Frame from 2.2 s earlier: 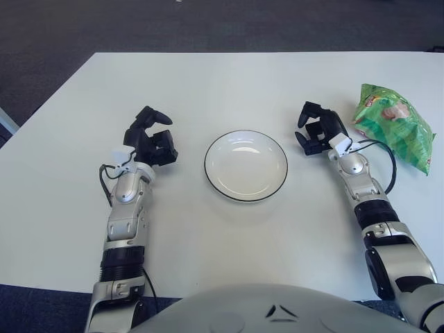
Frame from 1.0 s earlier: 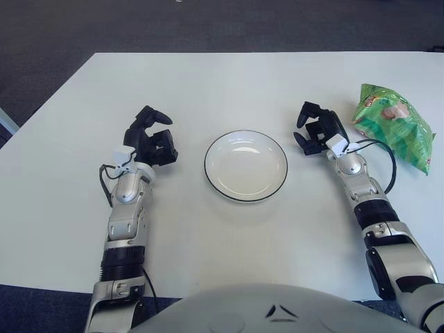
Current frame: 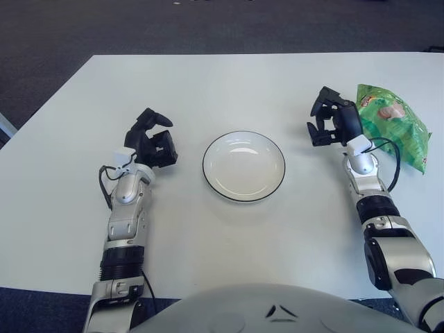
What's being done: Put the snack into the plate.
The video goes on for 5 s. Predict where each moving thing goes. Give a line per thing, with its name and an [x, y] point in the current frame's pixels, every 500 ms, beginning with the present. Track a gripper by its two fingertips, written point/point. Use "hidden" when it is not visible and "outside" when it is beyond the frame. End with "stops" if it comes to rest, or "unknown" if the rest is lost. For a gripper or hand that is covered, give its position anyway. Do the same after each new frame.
green chip bag: [391, 126] [397, 125] [403, 124] [404, 124] [404, 124] [404, 124] [404, 124] [407, 125] [408, 125] [410, 125] [416, 126]
right gripper: [308, 123]/[312, 115] [318, 123]/[321, 115] [327, 125]/[331, 117] [339, 128]/[347, 115] [353, 124]/[364, 109] [364, 122]/[376, 100] [365, 117]/[371, 79] [372, 103]/[378, 55] [371, 95]/[376, 50] [368, 97]/[370, 58] [377, 107]/[376, 73]

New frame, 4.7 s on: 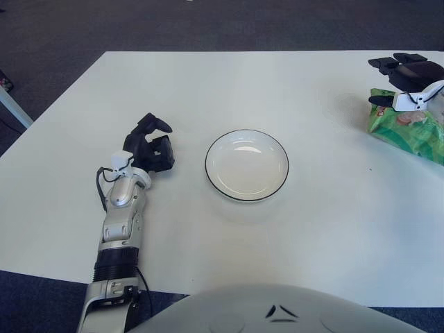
green chip bag: [411, 125] [419, 126] [420, 127] [421, 127] [421, 127] [421, 127] [420, 128] [410, 132] [396, 132] [378, 127] [360, 123]
right gripper: [368, 99]/[368, 62] [383, 112]/[381, 80] [399, 98]/[399, 65] [411, 88]/[416, 51] [424, 83]/[438, 44] [425, 104]/[441, 76] [410, 115]/[415, 92] [402, 123]/[398, 104] [385, 119]/[377, 103] [364, 113]/[354, 98] [347, 110]/[336, 93]

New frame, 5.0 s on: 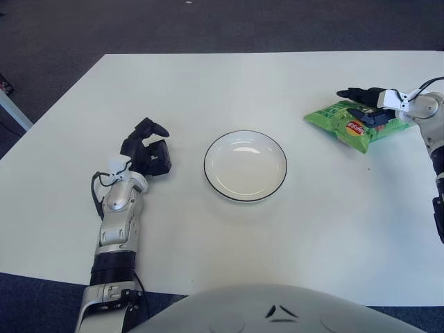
green chip bag: [360, 123] [356, 121] [355, 118] [357, 118] [359, 118] [360, 118] [360, 118] [359, 118] [351, 116] [343, 113] [347, 109]
right gripper: [347, 110]/[336, 93] [344, 108]/[333, 92] [344, 103]/[332, 80] [351, 100]/[339, 72] [357, 97]/[347, 64] [364, 102]/[351, 64] [372, 119]/[350, 74] [370, 135]/[340, 89] [355, 140]/[328, 98] [344, 139]/[321, 95] [339, 130]/[327, 95]

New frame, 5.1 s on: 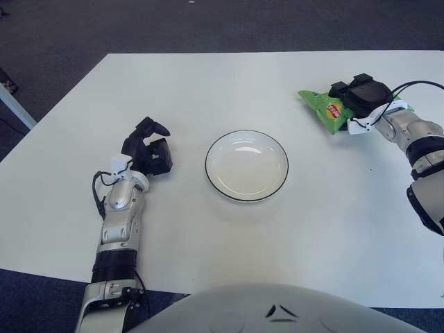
green chip bag: [348, 108] [341, 106] [327, 100] [304, 92] [280, 97] [265, 111] [258, 124] [258, 138] [262, 148] [266, 155] [267, 153]
right gripper: [339, 128]/[329, 95] [337, 122]/[326, 91] [329, 111]/[314, 83] [314, 106]/[294, 73] [298, 112]/[269, 76] [289, 122]/[251, 93] [287, 132]/[244, 110] [289, 142]/[241, 128] [294, 152]/[242, 143] [298, 165]/[245, 155] [302, 171]/[236, 147]

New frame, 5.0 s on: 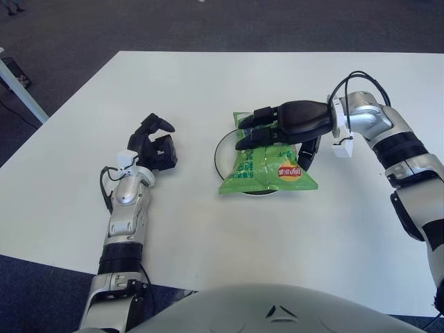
right gripper: [302, 171]/[236, 147] [307, 172]/[241, 139] [315, 159]/[250, 118] [326, 146]/[259, 99] [326, 139]/[268, 92] [323, 134]/[283, 89] [323, 126]/[305, 85] [329, 126]/[326, 99] [325, 117]/[327, 104] [315, 120]/[316, 113] [306, 123]/[305, 121]

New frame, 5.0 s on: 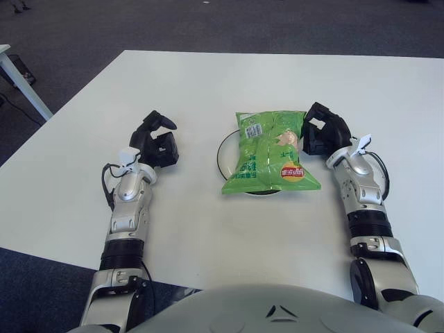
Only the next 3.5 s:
green chip bag: [270, 152] [270, 152] [267, 153] [262, 151] [261, 150] [260, 150] [264, 151] [267, 153]
right gripper: [306, 123]/[305, 121] [303, 139]/[311, 121] [309, 124]/[310, 121] [309, 113]/[312, 110] [308, 111]/[311, 108] [306, 111]/[308, 108] [302, 118]/[304, 115] [300, 122]/[302, 119]

